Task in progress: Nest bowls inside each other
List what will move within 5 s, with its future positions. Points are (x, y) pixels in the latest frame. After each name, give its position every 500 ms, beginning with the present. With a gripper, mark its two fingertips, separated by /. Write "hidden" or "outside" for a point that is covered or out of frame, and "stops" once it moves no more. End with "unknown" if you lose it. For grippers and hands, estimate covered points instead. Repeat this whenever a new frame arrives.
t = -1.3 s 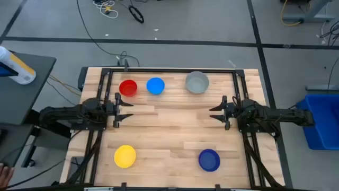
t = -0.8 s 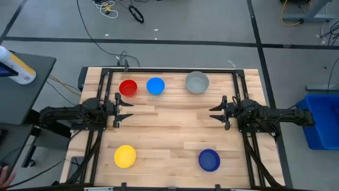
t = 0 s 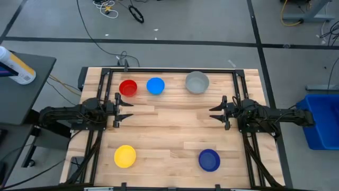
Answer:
dark blue bowl: (209, 160) (209, 160) (209, 160) (209, 160) (209, 160) (209, 160) (209, 160) (209, 160) (209, 161) (199, 140) (191, 111)
robot's right gripper: (209, 116)/(209, 110) (209, 116)/(209, 110) (209, 116)/(209, 110) (211, 110)/(211, 105) (208, 111)/(208, 106) (206, 128)/(206, 124) (210, 146)/(210, 141) (212, 154)/(213, 148) (210, 154)/(211, 150) (203, 146)/(203, 145) (193, 100)/(193, 100)

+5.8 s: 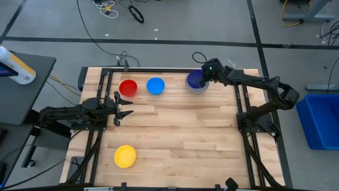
dark blue bowl: (197, 80) (199, 85) stops
robot's right gripper: (202, 74)/(202, 74) (203, 82)/(203, 82) (201, 83)/(203, 81) (187, 75)/(191, 71) (166, 85)/(169, 81) (162, 86)/(165, 83) (149, 85)/(150, 83) (156, 84)/(159, 81) (161, 81)/(164, 79) (162, 84)/(165, 81) (164, 86)/(167, 84)

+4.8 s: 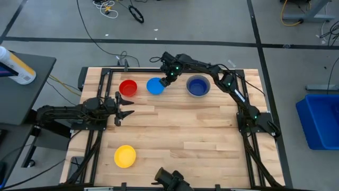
robot's left gripper: (135, 103)/(135, 111) (135, 103)/(135, 111) (135, 103)/(135, 111) (135, 103)/(135, 111) (135, 103)/(135, 111) (135, 103)/(135, 111) (134, 103)/(135, 110) (143, 101)/(144, 108) (156, 91)/(159, 97) stops
robot's right gripper: (164, 87)/(167, 84) (164, 86)/(167, 84) (165, 87)/(167, 85) (157, 87)/(159, 86) (165, 89)/(168, 88) (163, 86)/(166, 84) (166, 87)/(169, 85) (154, 83)/(156, 78) (168, 100)/(169, 92) (194, 103)/(194, 96) (206, 106)/(206, 101)

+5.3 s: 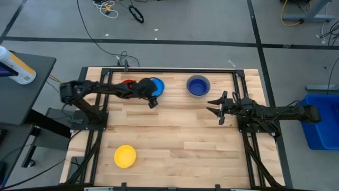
light blue bowl: (155, 87) (155, 87) (166, 88) (186, 81) (195, 84) (196, 85) (195, 87) (195, 89) stops
robot's left gripper: (156, 90)/(159, 96) (160, 92)/(162, 96) (171, 94)/(171, 94) (189, 90)/(189, 90) (199, 91)/(199, 91) (197, 93)/(197, 94) (197, 94)/(197, 97) (197, 88)/(197, 96) (178, 83)/(179, 91) (148, 88)/(151, 95) (134, 86)/(139, 92)

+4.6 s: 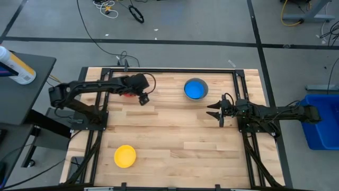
red bowl: (128, 88) (128, 88) (128, 88) (151, 85) (174, 82) (188, 86) (191, 89) stops
robot's left gripper: (144, 87)/(148, 94) (134, 87)/(139, 92) (136, 89)/(139, 93) (151, 89)/(151, 90) (179, 87)/(179, 87) (192, 94)/(192, 94) (191, 97)/(191, 97) (192, 97)/(191, 100) (191, 89)/(191, 97) (198, 89)/(198, 96) (200, 90)/(200, 90)

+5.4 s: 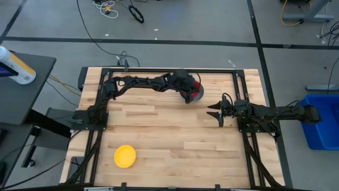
yellow bowl: (125, 157) (125, 157) (125, 157) (125, 157) (125, 157) (125, 157) (125, 156) (130, 153) (149, 141) (173, 111) (191, 91)
robot's left gripper: (199, 91)/(199, 91) (201, 94)/(201, 94) (176, 106)/(176, 106) (152, 116)/(152, 116) (129, 140)/(129, 140) (126, 144)/(126, 148) (126, 144)/(127, 151) (128, 144)/(128, 147) (151, 131)/(151, 131) (177, 98)/(177, 98) (192, 82)/(192, 82)

